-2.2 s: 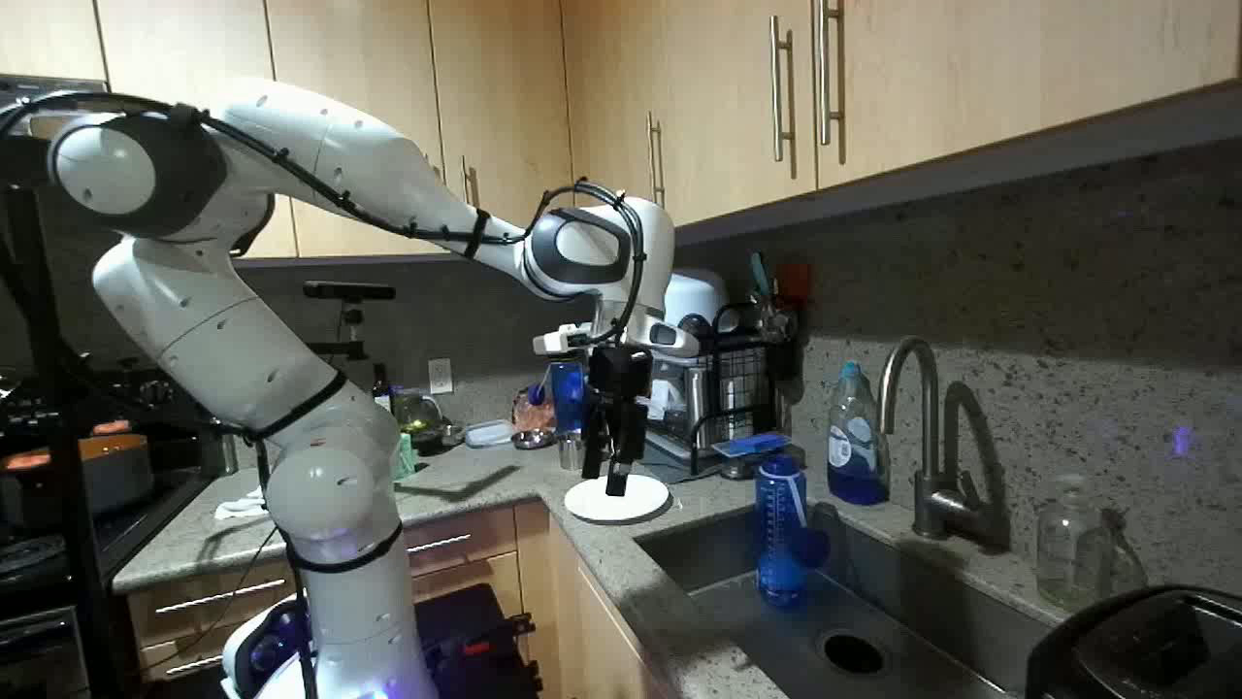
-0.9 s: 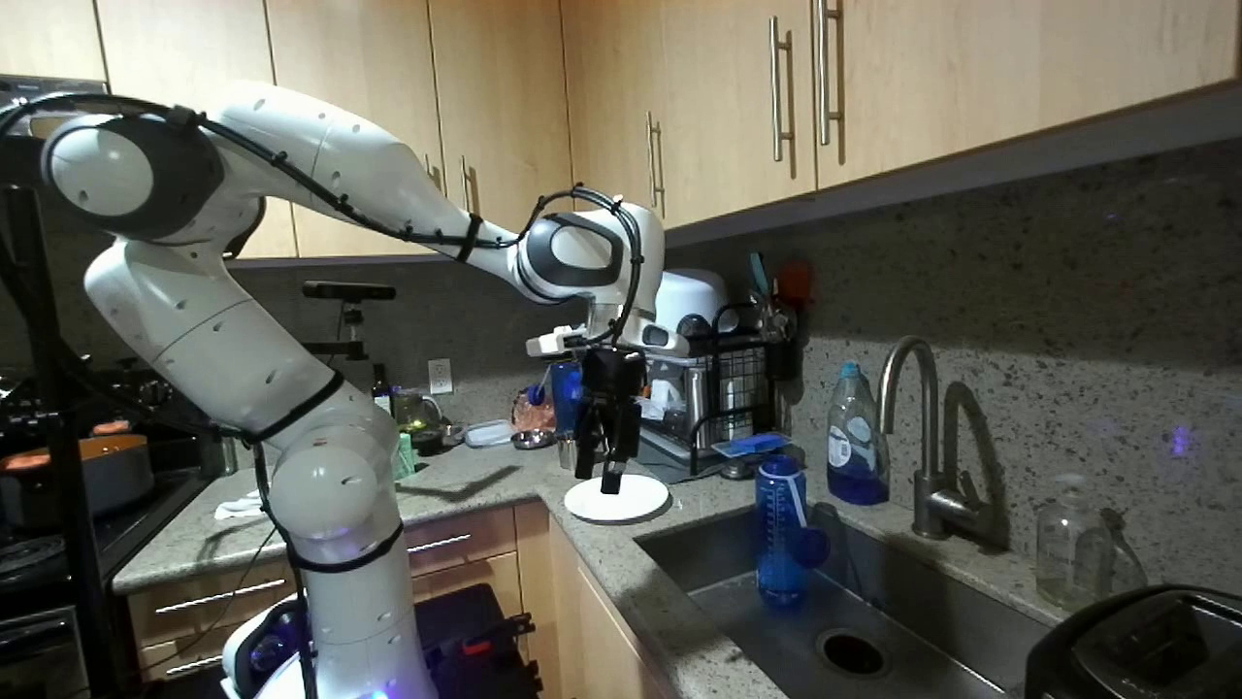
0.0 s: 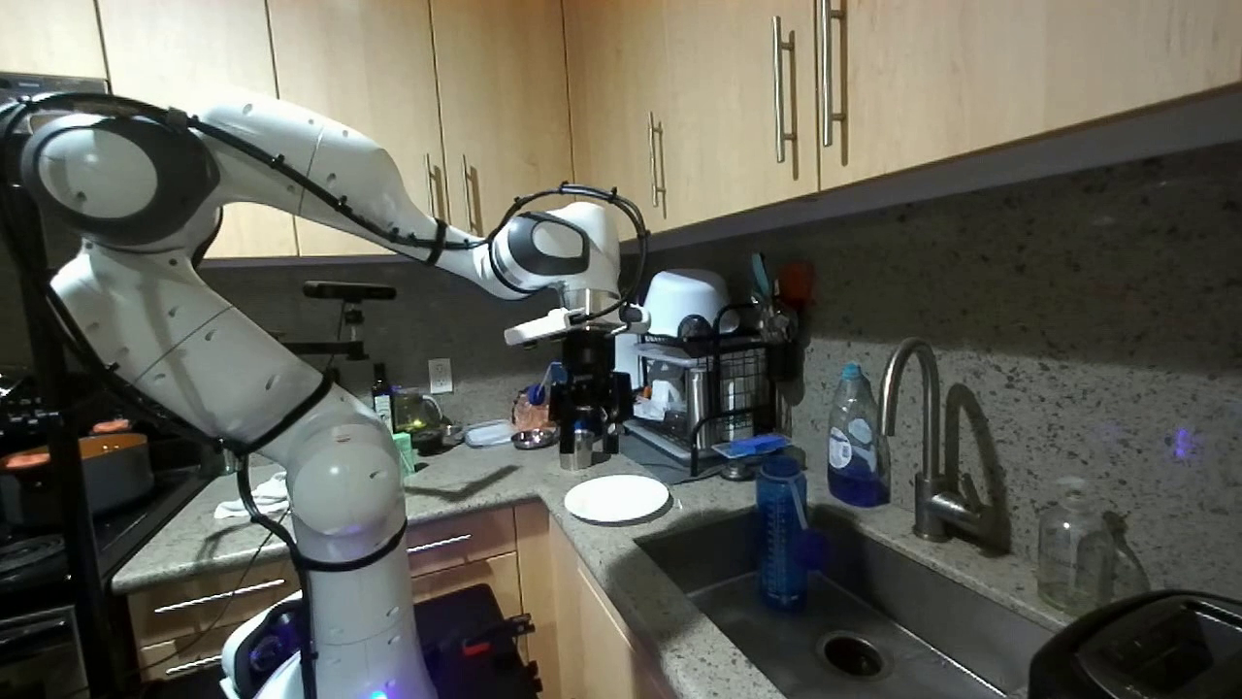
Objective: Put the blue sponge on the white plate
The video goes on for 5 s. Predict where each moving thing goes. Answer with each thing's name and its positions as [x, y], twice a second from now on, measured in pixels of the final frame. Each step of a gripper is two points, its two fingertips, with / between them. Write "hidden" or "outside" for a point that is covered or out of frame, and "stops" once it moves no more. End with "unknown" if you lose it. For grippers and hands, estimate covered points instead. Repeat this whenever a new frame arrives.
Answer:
gripper: [612, 453]/[571, 452] [646, 441]/[601, 443] [651, 427]/[604, 434] [650, 428]/[603, 434] [681, 426]/[633, 433] [685, 425]/[639, 433] [690, 423]/[644, 431] [723, 427]/[679, 430] [749, 418]/[708, 422] [740, 424]/[701, 427] [741, 430]/[701, 433]

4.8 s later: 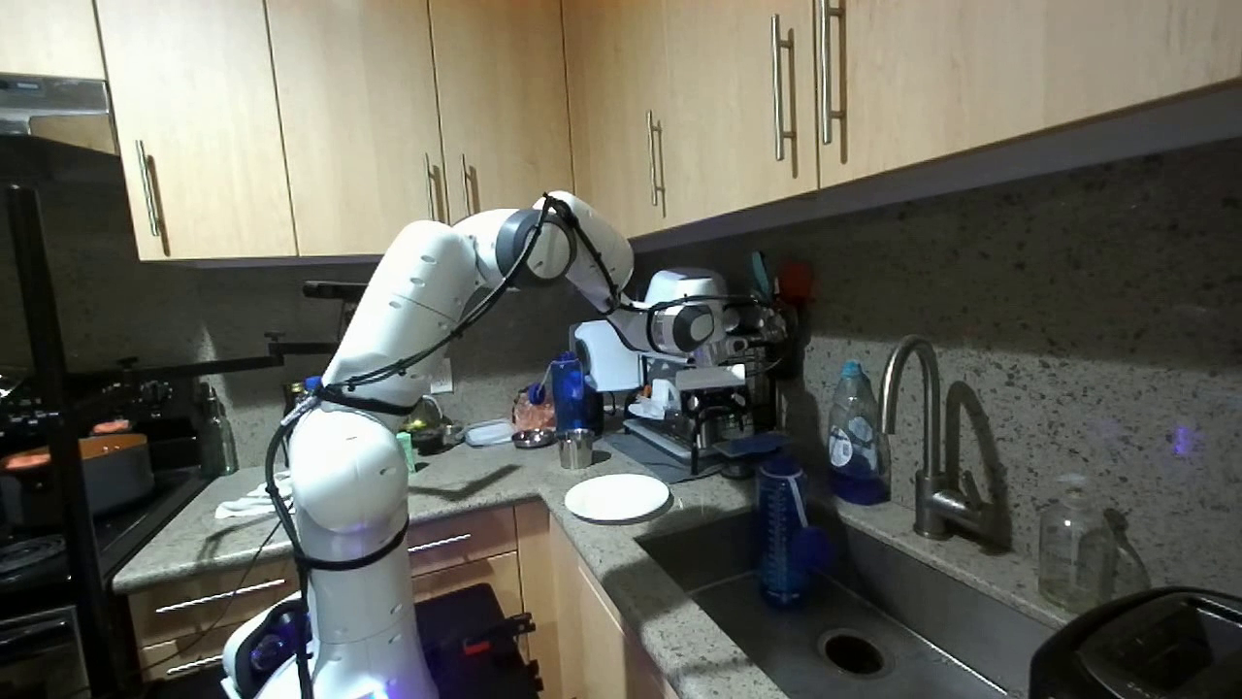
gripper: [741, 428]/[702, 431] [744, 432]/[705, 434] [764, 435]/[726, 433] [776, 433]/[738, 427] [784, 429]/[746, 420] [779, 436]/[742, 424] [778, 449]/[742, 435] [765, 453]/[744, 445] [756, 447]/[753, 445] [756, 438]/[754, 437] [754, 426]/[752, 426]

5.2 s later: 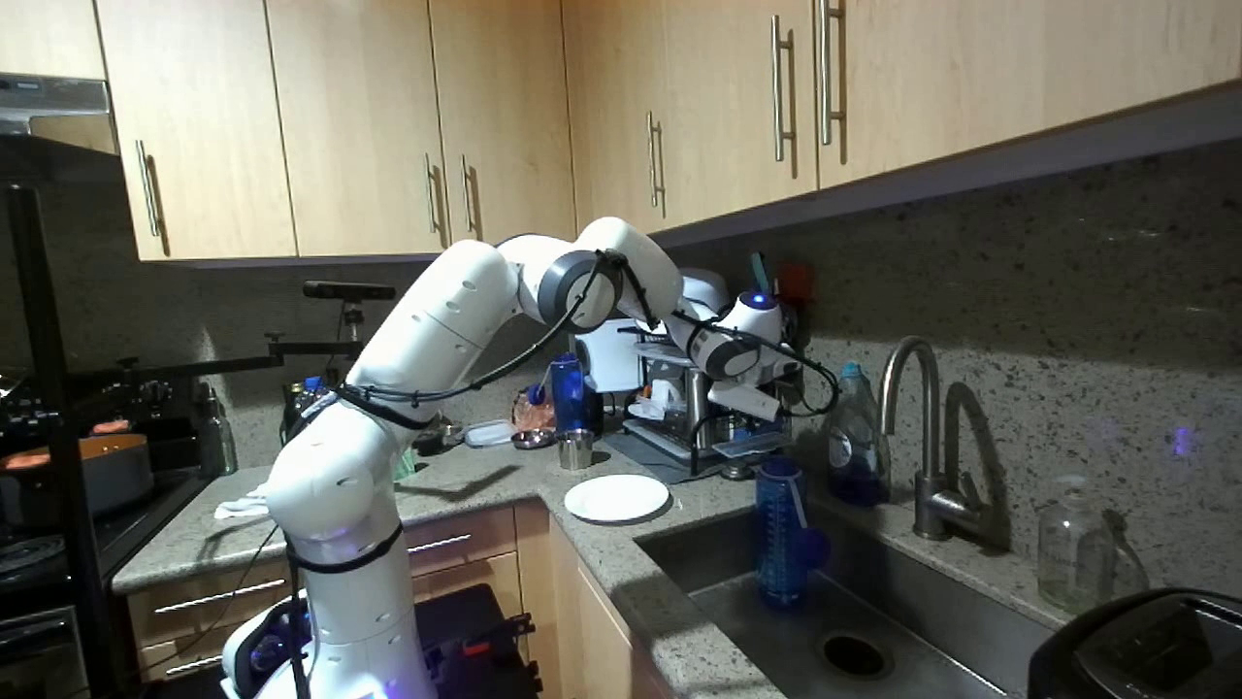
blue sponge: [745, 425] [738, 442] [704, 449] [671, 458] [643, 470] [629, 477] [623, 485] [621, 493] stops
gripper: [754, 429]/[752, 428] [741, 443]/[739, 442] [701, 444]/[699, 443] [664, 454]/[662, 452] [630, 473]/[628, 472] [621, 474]/[619, 473] [611, 483]/[609, 482] [614, 495]/[612, 493] [628, 504]/[614, 493] [612, 499]/[582, 475] [591, 486]/[561, 463]

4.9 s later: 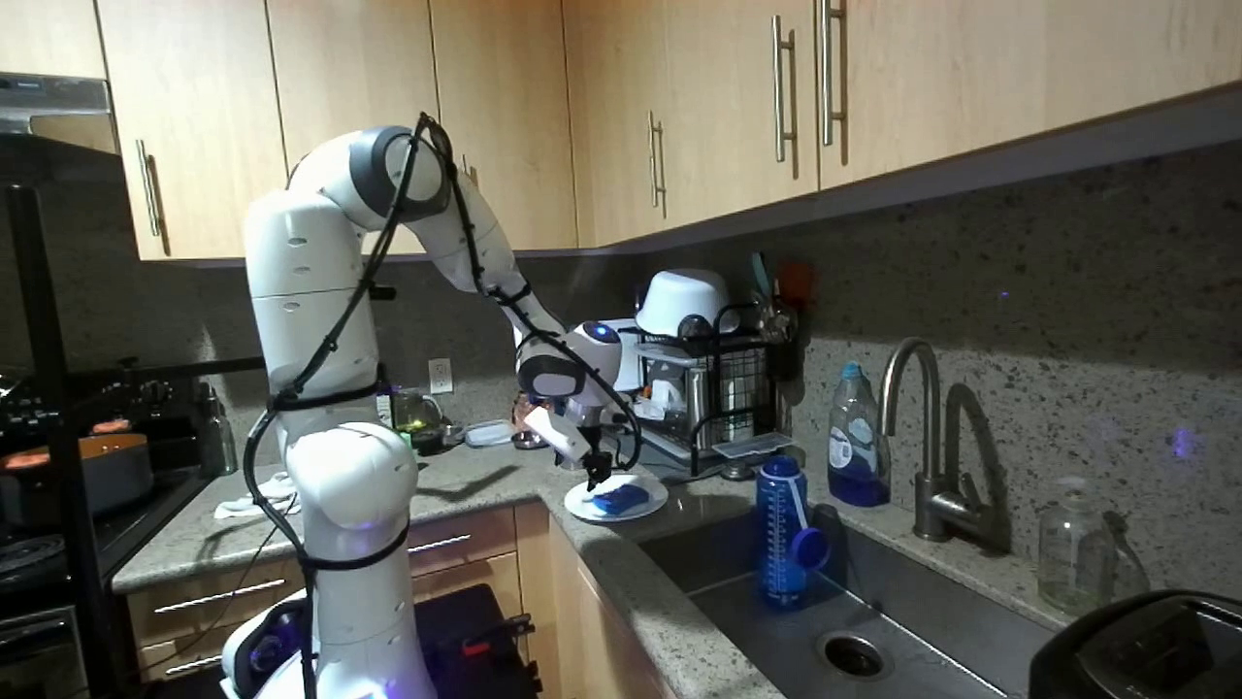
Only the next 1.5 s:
gripper: [592, 487]/[562, 463] [593, 491]/[565, 470] [602, 480]/[577, 462] [609, 471]/[585, 454]

